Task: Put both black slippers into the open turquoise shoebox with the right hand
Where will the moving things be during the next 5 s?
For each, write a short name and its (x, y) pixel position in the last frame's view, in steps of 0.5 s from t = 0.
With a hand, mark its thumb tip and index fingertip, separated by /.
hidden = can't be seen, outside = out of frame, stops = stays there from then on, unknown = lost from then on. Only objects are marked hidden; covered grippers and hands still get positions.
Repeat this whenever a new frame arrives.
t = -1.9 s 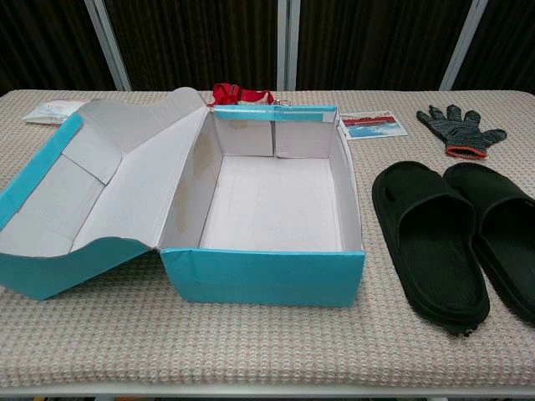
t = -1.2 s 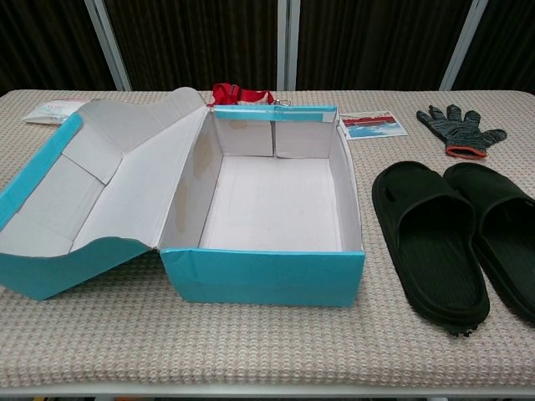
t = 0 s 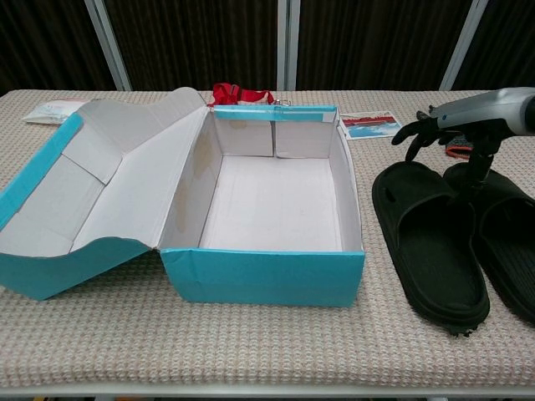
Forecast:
black slipper: (431, 244) (431, 244) (433, 242) (442, 230) (473, 176) (441, 109) (339, 84) (255, 98) (218, 122) (202, 143) (194, 160)
right robot hand: (452, 204)/(407, 160) (451, 209)/(402, 165) (452, 204)/(408, 167) (459, 191)/(412, 156) (502, 130)/(447, 92) (473, 59)/(435, 26) (366, 39)/(347, 8) (283, 56)/(273, 28) (245, 81)/(239, 56) (225, 102)/(221, 79) (219, 127)/(212, 103)

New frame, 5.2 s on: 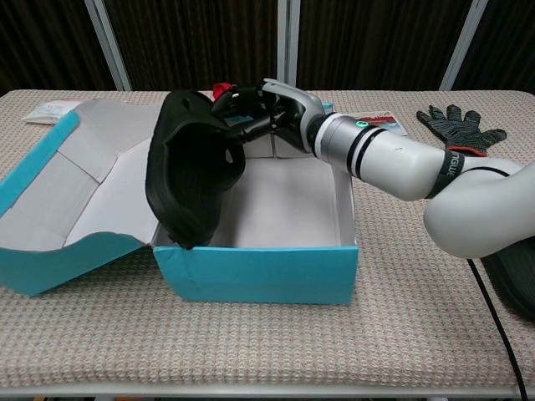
black slipper: (192, 166) (206, 179) (219, 187) (231, 185) stops
black slipper: (517, 239) (517, 239) (517, 239) (517, 239) (517, 239) (517, 239) (517, 239) (517, 239) (517, 239) (517, 240) (516, 221)
turquoise shoebox: (181, 197) (182, 201) (184, 200) (191, 198) stops
right robot hand: (219, 139)/(211, 114) (231, 158)/(225, 135) (239, 170)/(236, 144) (247, 166)/(233, 122) (298, 111)/(271, 55) (427, 99)/(426, 48) (512, 160)/(490, 104) (533, 204)/(505, 160) (533, 207)/(498, 170) (533, 205)/(502, 168) (533, 178)/(509, 144)

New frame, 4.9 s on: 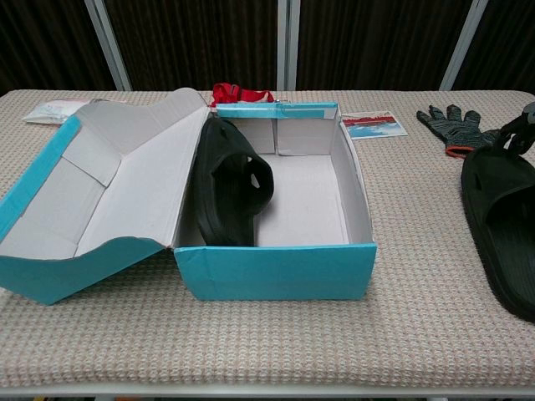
black slipper: (518, 232) (507, 175) (455, 70) (334, 80) (315, 120) (303, 150) (303, 167) (303, 175) (308, 180) stops
right robot hand: (533, 190)/(509, 156) (533, 130)/(509, 94) (495, 27)/(473, 0) (368, 45)/(355, 4) (347, 88)/(328, 48) (333, 122)/(315, 85) (332, 136)/(312, 102) (326, 146)/(305, 114) (320, 146)/(296, 106) (329, 122)/(301, 75) (281, 94)/(252, 67)

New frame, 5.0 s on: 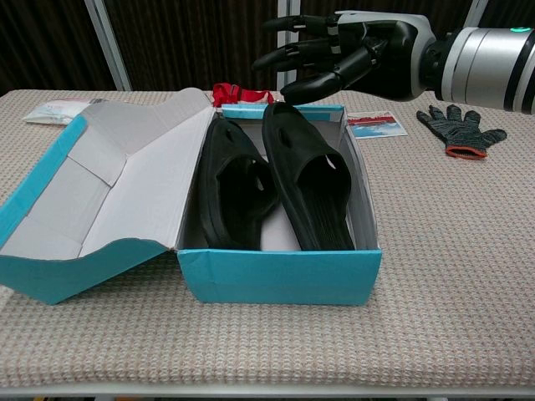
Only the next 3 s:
black slipper: (310, 183) (311, 187) (313, 191) (313, 191) (319, 191) stops
right robot hand: (281, 94)/(252, 67) (273, 138)/(247, 112) (268, 139)/(241, 109) (278, 150)/(248, 119) (289, 135)/(261, 100) (346, 96)/(324, 40) (435, 124)/(418, 48)

